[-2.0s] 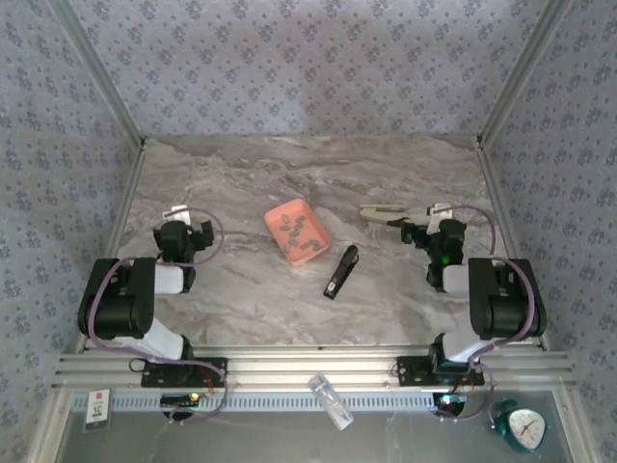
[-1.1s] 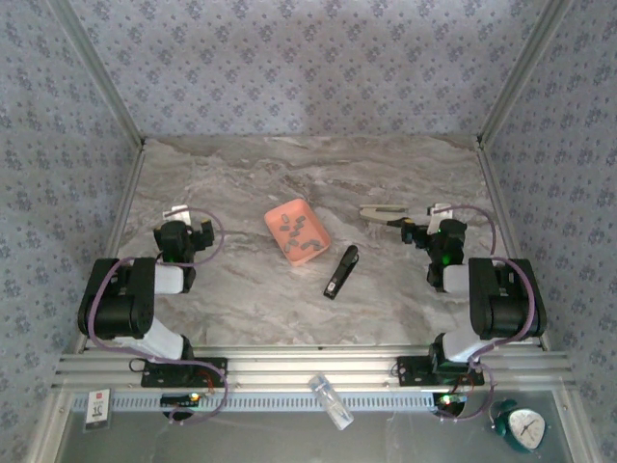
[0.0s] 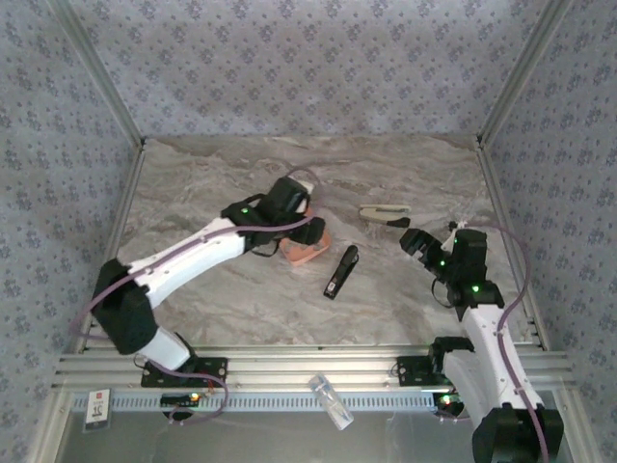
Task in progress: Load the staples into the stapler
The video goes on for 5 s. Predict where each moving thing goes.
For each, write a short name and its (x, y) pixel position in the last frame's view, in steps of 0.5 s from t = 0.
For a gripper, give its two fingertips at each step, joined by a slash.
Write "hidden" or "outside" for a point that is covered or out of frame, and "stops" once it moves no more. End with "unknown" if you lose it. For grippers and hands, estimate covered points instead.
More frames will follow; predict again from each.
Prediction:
black stapler: (341, 272) (341, 272) (341, 272) (341, 270) (330, 262) (307, 252) (307, 254) (310, 253) stops
robot's left gripper: (289, 218)/(317, 227) (329, 238)/(353, 246) (340, 245)/(363, 253) (347, 251)/(355, 255) (340, 235)/(348, 239) (302, 236)/(307, 242) (310, 240)/(311, 249) (313, 238)/(313, 248) (312, 233)/(313, 251) (304, 232)/(305, 260) (313, 244)/(312, 259)
robot's right gripper: (405, 236)/(429, 254) (405, 245)/(425, 267) (404, 246)/(424, 268) (403, 246)/(424, 268) (396, 244)/(419, 262) (358, 231)/(384, 223) (325, 258)/(337, 231) (311, 261)/(315, 239) (313, 253)/(316, 241) (319, 258)/(322, 246) (317, 257)/(319, 245)

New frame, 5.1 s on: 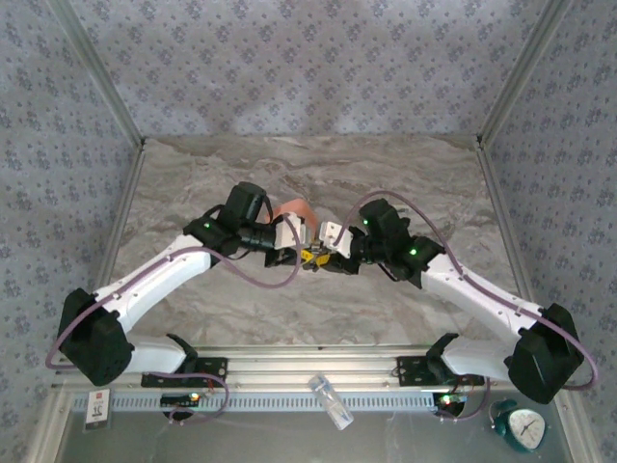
black stapler: (313, 255) (308, 246) (304, 237) (296, 230) (288, 228) (296, 229) (329, 238) (354, 249) (345, 240) (344, 236) (343, 235)
robot's left gripper: (313, 246)/(312, 256) (294, 232)/(294, 236) (278, 217)/(279, 222) (267, 196)/(268, 202) (269, 198)/(270, 204) (277, 201)/(277, 207) (259, 185)/(278, 204) (242, 208)/(266, 212) (239, 217)/(263, 217) (240, 219)/(263, 219) (242, 218)/(266, 221)
robot's right gripper: (317, 258)/(319, 246) (338, 250)/(342, 239) (341, 249)/(345, 238) (346, 256)/(355, 241) (300, 241)/(307, 218) (279, 228)/(279, 227) (329, 229)/(333, 227) (352, 234)/(358, 233) (343, 224)/(349, 224) (337, 218)/(350, 218) (362, 202)/(380, 194)

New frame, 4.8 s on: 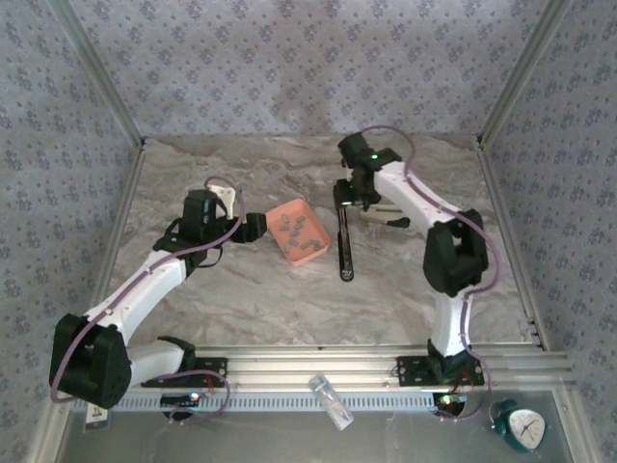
beige stapler: (384, 214) (384, 214) (384, 214) (384, 214) (384, 213) (384, 212) (359, 222) (342, 221) (336, 217) (330, 216) (325, 214)
robot's left gripper: (240, 218)/(264, 219) (253, 216)/(274, 225) (262, 224)/(281, 234) (270, 221)/(285, 230) (271, 216)/(286, 226) (290, 218)/(309, 224) (306, 242)/(326, 246) (314, 239)/(331, 243) (319, 237)/(333, 240) (322, 238)/(323, 238) (313, 234)/(317, 234)
robot's right gripper: (343, 202)/(362, 200) (377, 213)/(393, 193) (378, 225)/(385, 202) (377, 224)/(381, 208) (380, 224)/(383, 213) (369, 206)/(381, 202) (348, 219)/(360, 223) (333, 212)/(345, 216) (327, 209)/(338, 213) (328, 207)/(348, 212) (340, 234)/(358, 231)

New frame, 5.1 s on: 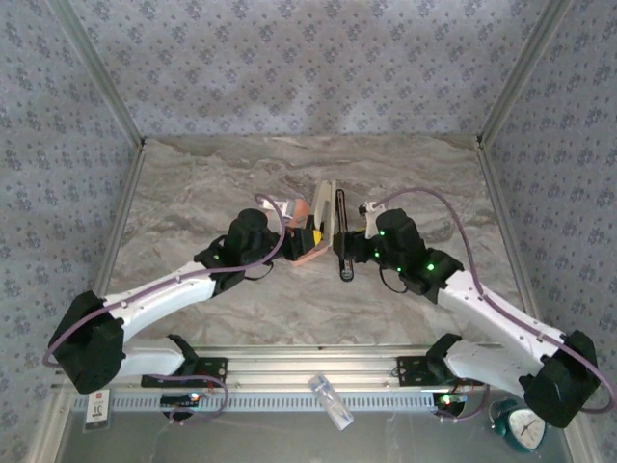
beige stapler: (324, 213) (324, 212) (323, 212) (320, 214) (312, 217) (307, 223) (306, 229) (304, 236) (288, 235) (269, 232) (273, 225)
robot's left gripper: (313, 234)/(317, 234) (314, 235)/(318, 235) (309, 232)/(313, 232) (291, 235)/(295, 236) (277, 233)/(282, 233) (252, 218)/(255, 218) (244, 229)/(248, 231) (246, 241)/(249, 245) (244, 241)/(249, 244) (243, 233)/(249, 235) (256, 231)/(262, 229)
robot's right gripper: (335, 238)/(353, 234) (325, 244)/(338, 238) (331, 239)/(331, 239) (339, 246)/(340, 246) (338, 250)/(338, 249) (340, 254)/(340, 254) (359, 237)/(359, 237) (357, 234)/(357, 233) (371, 253)/(371, 242) (335, 242)/(349, 226) (300, 241)/(319, 236)

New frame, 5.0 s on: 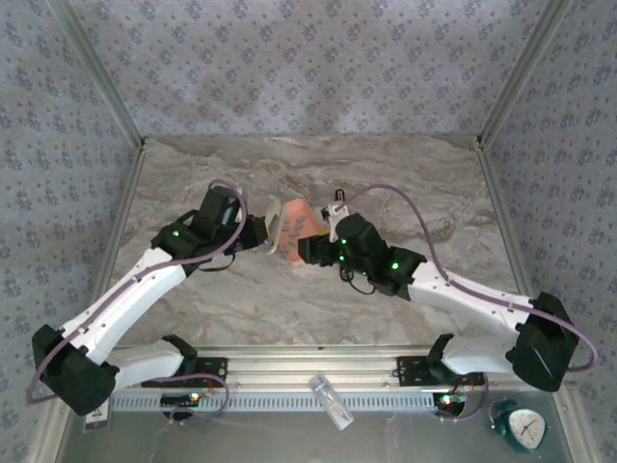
beige stapler: (273, 225) (269, 222) (268, 223) (269, 223) (270, 224) (273, 223) (275, 225) (280, 230) (287, 234) (300, 244) (300, 250)
robot's left gripper: (256, 231)/(262, 230) (256, 231)/(261, 226) (256, 232)/(261, 227) (257, 233)/(261, 227) (258, 234)/(262, 228) (262, 234)/(266, 228) (262, 234)/(265, 228) (257, 242)/(266, 223) (234, 237)/(250, 214) (238, 224)/(263, 229) (272, 237)/(279, 262)
robot's right gripper: (301, 241)/(320, 236) (276, 250)/(296, 244) (273, 254)/(289, 232) (275, 247)/(290, 224) (272, 244)/(287, 221) (277, 238)/(289, 218) (280, 235)/(285, 224) (288, 245)/(293, 234) (293, 246)/(298, 234) (309, 253)/(313, 242) (307, 261)/(310, 249)

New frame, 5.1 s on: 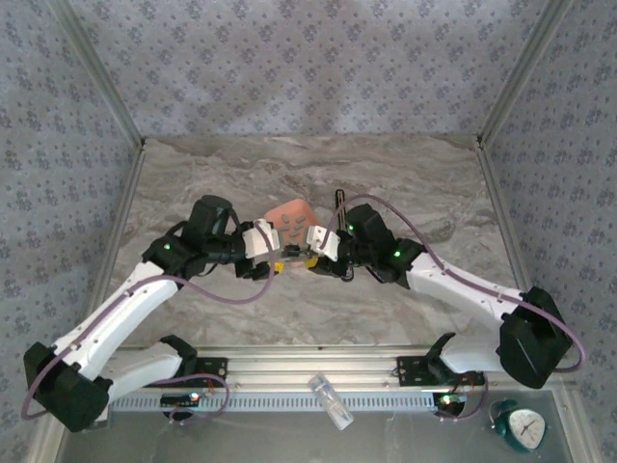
beige stapler: (300, 251) (300, 250) (299, 250) (297, 250) (296, 250) (296, 250) (296, 250) (297, 249) (299, 249) (298, 248) (303, 205)
robot's left gripper: (277, 239)/(282, 264) (289, 239)/(291, 261) (293, 248)/(293, 251) (284, 244)/(285, 250) (283, 244)/(284, 251) (283, 244)/(284, 251) (284, 243)/(285, 251) (287, 242)/(287, 249) (288, 240)/(289, 248) (291, 227)/(293, 235) (295, 190)/(298, 197)
robot's right gripper: (306, 261)/(308, 249) (304, 263)/(306, 250) (303, 261)/(306, 248) (312, 246)/(324, 228) (314, 242)/(327, 233) (309, 238)/(322, 237) (307, 241)/(317, 242) (304, 246)/(313, 247) (318, 253)/(326, 255) (331, 259)/(338, 262) (328, 263)/(336, 266)

